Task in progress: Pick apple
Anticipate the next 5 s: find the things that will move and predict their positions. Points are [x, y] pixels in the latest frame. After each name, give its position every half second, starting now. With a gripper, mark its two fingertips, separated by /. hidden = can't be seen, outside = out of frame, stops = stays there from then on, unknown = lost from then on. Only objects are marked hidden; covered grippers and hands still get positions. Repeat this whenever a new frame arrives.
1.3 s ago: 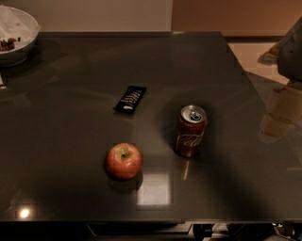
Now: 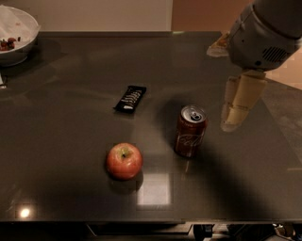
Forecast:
red apple: [124, 161] [124, 161] [124, 161] [124, 161] [124, 161] [124, 161] [124, 161] [123, 160] [122, 157] [124, 148] [122, 126]
robot gripper: [228, 128]/[209, 52] [201, 138]/[175, 62] [181, 151]/[150, 76] [168, 167]/[130, 94] [159, 183]/[117, 112] [150, 193]/[109, 122] [144, 195]/[106, 127] [136, 180]/[114, 141] [134, 174]/[118, 144] [135, 164]/[119, 134] [136, 143]/[116, 112]

